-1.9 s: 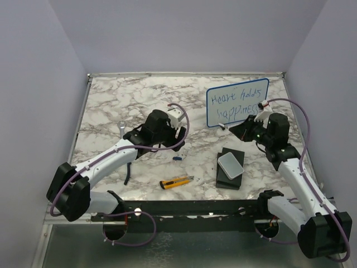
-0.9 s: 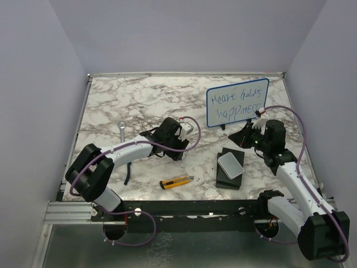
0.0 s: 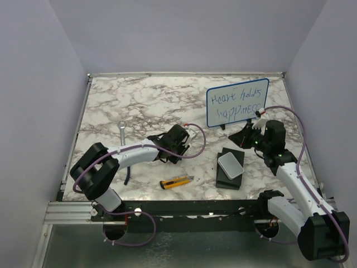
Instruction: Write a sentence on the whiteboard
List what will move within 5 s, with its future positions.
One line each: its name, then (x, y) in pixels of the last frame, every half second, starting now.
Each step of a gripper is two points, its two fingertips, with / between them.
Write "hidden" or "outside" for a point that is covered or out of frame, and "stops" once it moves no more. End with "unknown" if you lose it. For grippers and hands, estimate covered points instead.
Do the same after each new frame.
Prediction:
white marker pen: (234, 138) (233, 138) (226, 137) (219, 135) (215, 141) (214, 147) (212, 154) (211, 155) (208, 157) (206, 159) (205, 161)
robot's left gripper: (175, 155)/(179, 159) (176, 158)/(179, 161) (180, 160)/(180, 160) (184, 152)/(184, 152) (187, 161)/(187, 161) (187, 162)/(187, 162) (187, 162)/(187, 162) (187, 163)/(187, 163) (186, 168)/(186, 168) stops
robot's right gripper: (230, 137)/(231, 137) (230, 137)/(231, 137) (229, 138)/(230, 138) (221, 135)/(221, 135) (211, 149)/(212, 149) (211, 152)/(211, 152) (210, 154)/(210, 154) (209, 154)/(209, 154) (207, 158)/(207, 158) (207, 159)/(207, 159) (204, 161)/(204, 161)

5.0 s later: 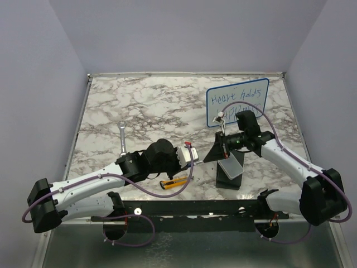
white marker pen: (205, 161) (203, 163) (199, 166) (194, 170) (194, 169) (194, 168) (195, 164) (198, 158) (197, 155) (192, 156) (192, 156)
blue marker cap: (189, 166) hidden hidden hidden hidden hidden hidden hidden (187, 149) (185, 147) (185, 147)
robot's left gripper: (187, 167)/(187, 167) (185, 170)/(185, 170) (183, 173)/(183, 173) (178, 178)/(178, 178) (174, 181)/(174, 181) (174, 179)/(174, 179) (174, 145)/(186, 163) (153, 131)/(171, 140) (131, 125)/(151, 126) (124, 125)/(143, 124) (110, 125)/(130, 121)
robot's right gripper: (204, 161)/(204, 161) (201, 164)/(201, 163) (197, 167)/(197, 167) (191, 172)/(191, 171) (187, 175)/(187, 175) (187, 173)/(187, 173) (200, 161)/(200, 160) (204, 156)/(204, 156) (196, 153)/(197, 153) (191, 151)/(201, 149) (222, 121)/(238, 124)

